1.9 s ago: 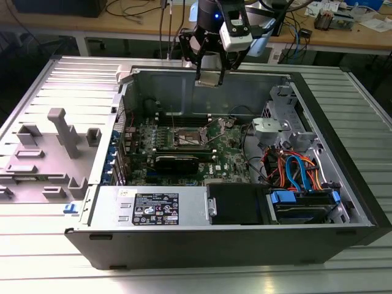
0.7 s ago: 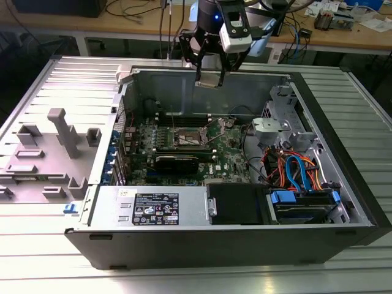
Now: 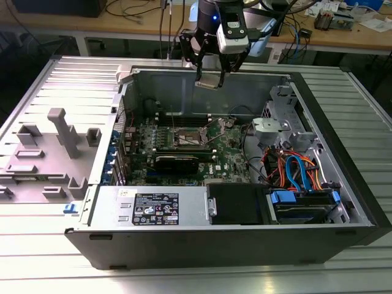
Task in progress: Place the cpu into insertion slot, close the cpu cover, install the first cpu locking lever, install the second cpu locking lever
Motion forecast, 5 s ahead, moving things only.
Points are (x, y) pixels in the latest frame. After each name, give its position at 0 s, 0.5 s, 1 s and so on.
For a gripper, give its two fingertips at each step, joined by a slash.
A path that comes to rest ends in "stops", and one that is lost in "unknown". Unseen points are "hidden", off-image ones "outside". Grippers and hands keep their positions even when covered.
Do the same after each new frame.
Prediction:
gripper: (219, 84)/(200, 80) (220, 85)/(201, 80) (220, 86)/(201, 80) (220, 86)/(201, 80) (220, 87)/(202, 80) (220, 88)/(203, 80) (220, 89)/(203, 80) (219, 89)/(204, 81) (219, 90)/(205, 81) stops

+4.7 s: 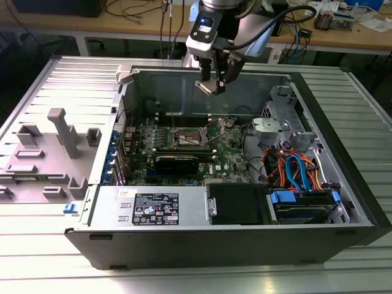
silver CPU chip: (209, 86) (209, 87) (209, 88) (209, 89) (209, 91) (209, 92) (208, 94) stops
gripper: (219, 92)/(206, 82) (218, 93)/(207, 83) (218, 95)/(208, 84) (217, 96)/(208, 85) (214, 98)/(209, 86) (212, 99)/(208, 87) (210, 102)/(208, 89) stops

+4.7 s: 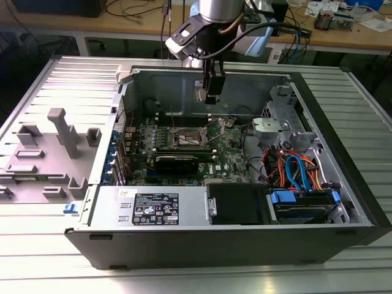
silver CPU chip: (208, 95) (207, 96) (206, 96) (205, 97) (205, 98) (205, 98) (205, 100) stops
gripper: (210, 103)/(207, 91) (208, 104)/(206, 92) (206, 105)/(204, 92) (206, 105)/(204, 93) (206, 105)/(204, 93) (206, 106)/(204, 94) (206, 107)/(204, 95) stops

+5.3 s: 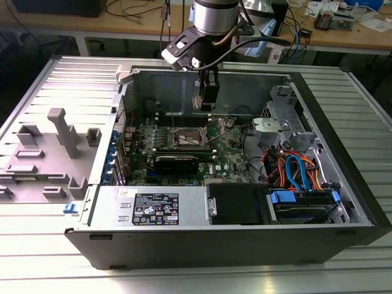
silver CPU chip: (205, 103) (205, 103) (205, 104) (204, 105) (203, 106) (203, 106) (203, 107) (202, 107) (201, 108) stops
gripper: (205, 110)/(204, 98) (205, 110)/(204, 98) (205, 111)/(203, 98) (205, 112)/(203, 100) (204, 113)/(202, 101) (204, 114)/(202, 101) (203, 114)/(202, 101) (203, 114)/(202, 101) (203, 115)/(201, 103) stops

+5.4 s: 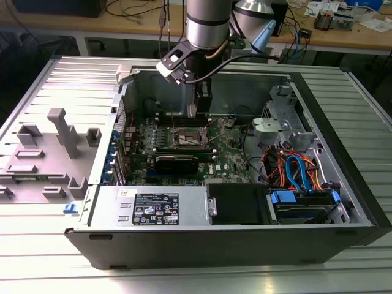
silver CPU chip: (199, 111) (199, 111) (199, 111) (199, 111) (198, 113) (197, 115) (195, 117) (194, 118) stops
gripper: (200, 118)/(198, 106) (200, 119)/(198, 106) (200, 119)/(198, 106) (200, 119)/(198, 106) (200, 120)/(198, 108) (197, 124)/(196, 112) (195, 126)/(194, 114) stops

